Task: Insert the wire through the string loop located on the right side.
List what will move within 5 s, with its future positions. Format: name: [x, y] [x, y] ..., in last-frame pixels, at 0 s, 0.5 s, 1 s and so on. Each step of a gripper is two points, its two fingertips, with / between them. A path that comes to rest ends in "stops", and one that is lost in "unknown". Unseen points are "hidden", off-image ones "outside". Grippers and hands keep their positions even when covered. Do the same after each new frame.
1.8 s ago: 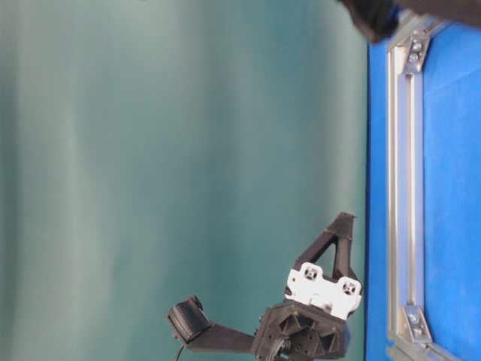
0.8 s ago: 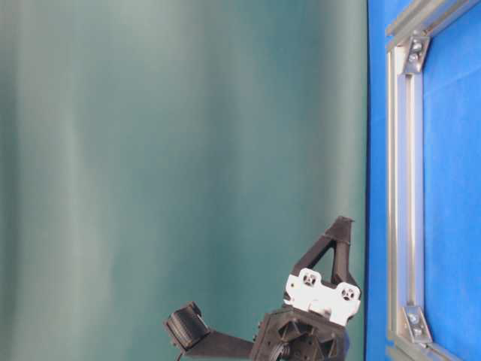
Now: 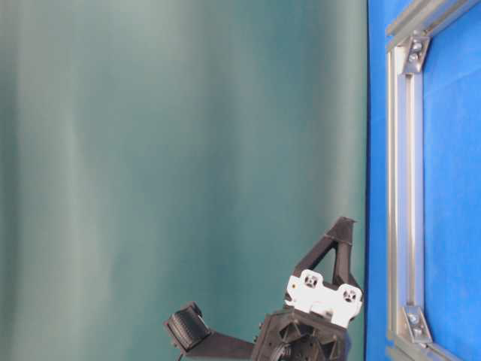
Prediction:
left gripper: [350, 219]/[349, 219] [350, 219]/[349, 219] [350, 219]/[349, 219] [351, 219]/[349, 219] [351, 219]/[349, 219] [351, 218]/[349, 218] [352, 219]/[350, 219] [352, 217]/[351, 217] [430, 217]/[426, 217] [463, 219]/[457, 217] [439, 92]/[433, 92]

